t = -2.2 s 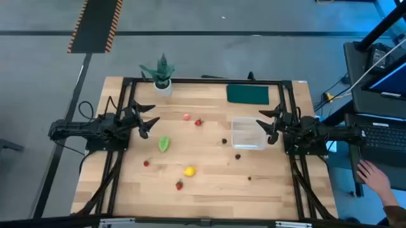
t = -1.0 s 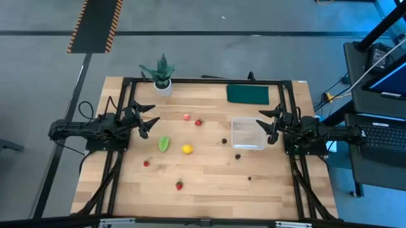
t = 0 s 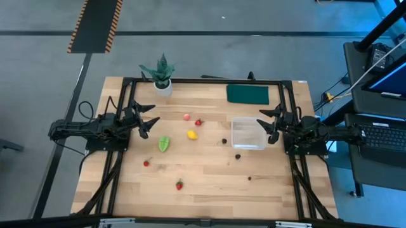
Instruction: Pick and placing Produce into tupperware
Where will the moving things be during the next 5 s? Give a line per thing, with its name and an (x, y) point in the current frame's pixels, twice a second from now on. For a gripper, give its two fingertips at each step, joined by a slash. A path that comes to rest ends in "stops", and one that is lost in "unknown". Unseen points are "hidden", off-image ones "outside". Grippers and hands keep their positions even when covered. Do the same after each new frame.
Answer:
yellow lemon: (192, 135) (194, 132) (194, 131) (193, 135) (190, 141) (188, 147) (186, 153) (184, 159) (186, 167) (188, 174) (191, 181)
robot's right gripper: (257, 120)/(259, 111) (264, 112)/(267, 103) (254, 115)/(256, 104) (252, 156)/(252, 145) (256, 166)/(256, 156) (255, 178)/(255, 169) (251, 182)/(251, 172) (251, 182)/(251, 172) (249, 182)/(250, 173) (250, 179)/(250, 175) (250, 179)/(251, 176)

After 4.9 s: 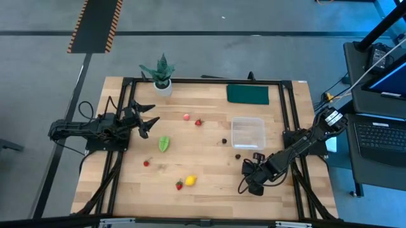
yellow lemon: (190, 181) (195, 185) (200, 191) (206, 195) (212, 198) (218, 201) (220, 203) (222, 204) (222, 204) (220, 202) (217, 201)
robot's right gripper: (250, 179)/(250, 176) (251, 175)/(251, 172) (241, 140)/(241, 138) (244, 142)/(245, 140) (246, 140)/(247, 138) (244, 140)/(246, 138) (244, 141)/(248, 134) (222, 134)/(225, 123) (219, 132)/(221, 122) (221, 136)/(224, 125) (221, 136)/(224, 125)

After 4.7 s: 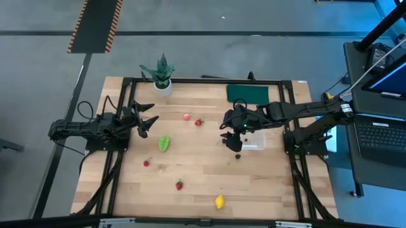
yellow lemon: (219, 201) (215, 201) (210, 200) (206, 197) (203, 194) (200, 191) (198, 188) (196, 186) (194, 186) (195, 186) (197, 189)
robot's left gripper: (155, 105)/(159, 116) (156, 106)/(159, 116) (154, 103)/(156, 115) (166, 107)/(168, 119) stops
robot's right gripper: (221, 136)/(224, 125) (221, 136)/(224, 125) (223, 136)/(226, 126) (240, 157)/(239, 145) (238, 165)/(237, 154) (240, 166)/(241, 156) (238, 170)/(240, 159) (239, 166)/(242, 156) (236, 162)/(239, 152) (236, 163)/(239, 154) (237, 165)/(239, 158)

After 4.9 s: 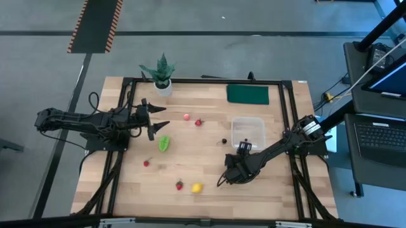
yellow lemon: (197, 188) (199, 191) (201, 194) (204, 196) (206, 198) (210, 201) (213, 203) (214, 203) (211, 201) (207, 200) (203, 197)
small dark blueberry: (246, 140) (246, 140) (246, 140) hidden hidden hidden hidden hidden hidden (255, 139) (255, 139)
robot's left gripper: (167, 109)/(170, 121) (167, 109)/(170, 121) (167, 109)/(170, 121) (167, 109)/(170, 121) (167, 109)/(170, 121) (167, 109)/(170, 121) (167, 109)/(170, 121) (167, 109)/(170, 121) (168, 110)/(170, 122) (177, 108)/(181, 119) (183, 108)/(186, 118)
robot's right gripper: (237, 165)/(239, 156) (237, 164)/(238, 160) (235, 165)/(236, 161) (241, 155)/(241, 150) (241, 136)/(243, 131) (244, 141)/(245, 137) (245, 141)/(246, 137) (245, 142)/(247, 136) (233, 118)/(237, 111) (242, 110)/(247, 103) (241, 112)/(245, 104)

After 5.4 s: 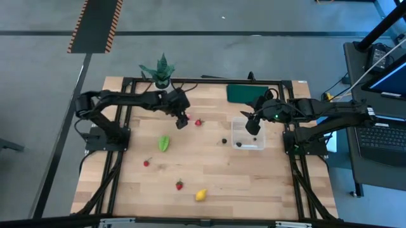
yellow lemon: (201, 195) (199, 192) (197, 189) (195, 186) (195, 186) (196, 187) (197, 188) stops
small pink peach: (187, 117) (187, 117) (187, 117) (187, 117) (195, 115) (210, 110) (226, 105) (235, 116) (242, 130) hidden (250, 127)
robot's left gripper: (186, 110)/(189, 119) (185, 114)/(188, 122) (186, 112)/(190, 120) (187, 114)/(190, 121) (188, 116)/(189, 119) (199, 115)/(200, 118) (228, 101)/(229, 106) (243, 121)/(243, 125) (244, 131)/(244, 134) (245, 126)/(245, 131) (240, 119)/(240, 124)
robot's right gripper: (241, 112)/(245, 104) (241, 112)/(245, 104) (242, 113)/(246, 104) (242, 113)/(246, 105) (242, 113)/(246, 105) (245, 111)/(249, 102) (259, 104)/(263, 97) stops

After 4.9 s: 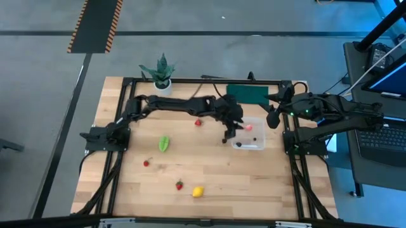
robot's left gripper: (243, 122)/(243, 127) (216, 115)/(216, 121) (204, 124)/(204, 128) (201, 115)/(202, 118) (201, 115)/(202, 117) (202, 113)/(203, 119) (202, 112)/(204, 121) (196, 114)/(198, 123) (197, 117)/(200, 125) stops

